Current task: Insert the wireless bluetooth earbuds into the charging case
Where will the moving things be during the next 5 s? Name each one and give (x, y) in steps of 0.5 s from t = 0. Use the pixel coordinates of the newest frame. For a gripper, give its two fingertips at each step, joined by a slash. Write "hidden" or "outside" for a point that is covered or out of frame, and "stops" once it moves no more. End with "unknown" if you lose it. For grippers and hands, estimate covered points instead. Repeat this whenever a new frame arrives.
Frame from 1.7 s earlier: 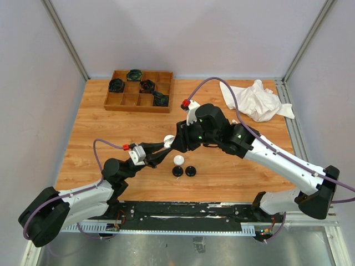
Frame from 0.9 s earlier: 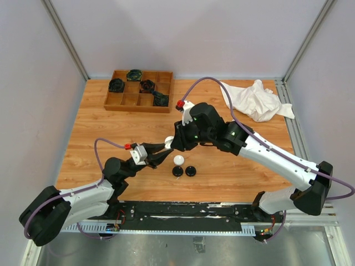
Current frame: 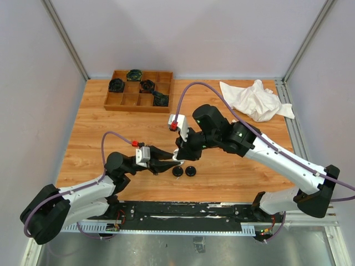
white earbud charging case: (178, 156) (182, 160) (182, 159) (176, 147) (170, 140) stops
robot's left gripper: (180, 158)/(181, 163) (184, 163)/(184, 168) (185, 157)/(185, 162) (175, 143)/(177, 147) (170, 143)/(172, 146) stops
robot's right gripper: (177, 157)/(178, 154) (178, 163)/(178, 158) (177, 158)/(176, 148) (198, 127)/(204, 119) (228, 119)/(236, 117) (230, 120)/(236, 118) (232, 123)/(236, 122) (232, 128)/(235, 128) (230, 140)/(233, 139) (231, 122)/(236, 122) (230, 125)/(235, 125)

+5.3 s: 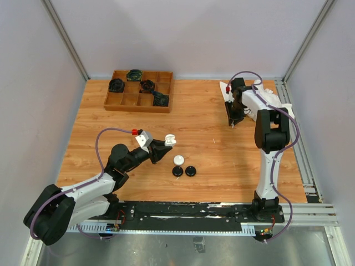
white earbud: (232, 125) (232, 126) (229, 134) hidden (189, 128) (179, 135) (171, 140) (170, 141) stops
robot's right gripper: (230, 125)/(234, 124) (231, 126)/(233, 125) (218, 135)/(220, 134) (201, 124)/(203, 123) (186, 131)/(187, 128) (174, 137)/(175, 134) (170, 141)/(171, 138) (169, 143)/(170, 139) stops

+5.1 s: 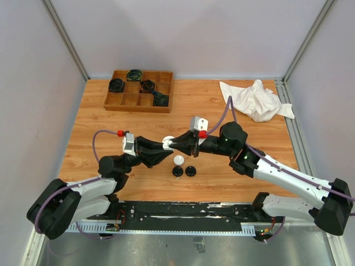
white earbud charging case: (168, 143) (168, 145) (168, 147) (169, 148) (169, 143) (166, 136) (168, 136) (169, 139) (176, 145) (179, 149) (179, 150)
white earbud: (169, 144) (169, 146) (170, 148) (171, 149) (170, 145) (169, 137) (170, 138) (171, 141) (177, 146) (180, 150) hidden
robot's left gripper: (172, 146)/(173, 150) (172, 149)/(173, 153) (172, 152)/(172, 156) (172, 153)/(173, 157) (170, 146)/(171, 150) (169, 139)/(171, 143) (169, 138)/(171, 142) (170, 140)/(172, 144) (175, 147)/(177, 151) (180, 152)/(181, 156) (180, 150)/(181, 154)
robot's right gripper: (169, 146)/(169, 142) (169, 148)/(170, 144) (170, 152)/(170, 148) (172, 156)/(171, 150) (175, 155)/(176, 140) (172, 149)/(180, 131) (169, 142)/(181, 125) (175, 137)/(187, 122) (183, 145)/(192, 127) (178, 160)/(180, 141) (179, 162)/(179, 146)

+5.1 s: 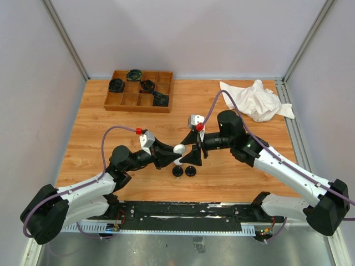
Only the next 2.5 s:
white earbud charging case: (179, 150) (173, 155) (169, 160) stops
robot's left gripper: (180, 150)/(181, 154) (172, 160)/(174, 160) (168, 168)/(171, 167) (170, 166)/(174, 164) (169, 163)/(178, 160) (151, 158)/(167, 154)
robot's right gripper: (180, 160)/(180, 145) (191, 145)/(202, 133) (204, 144)/(219, 133) (205, 144)/(220, 133) (208, 145)/(224, 134) (222, 145)/(243, 136)

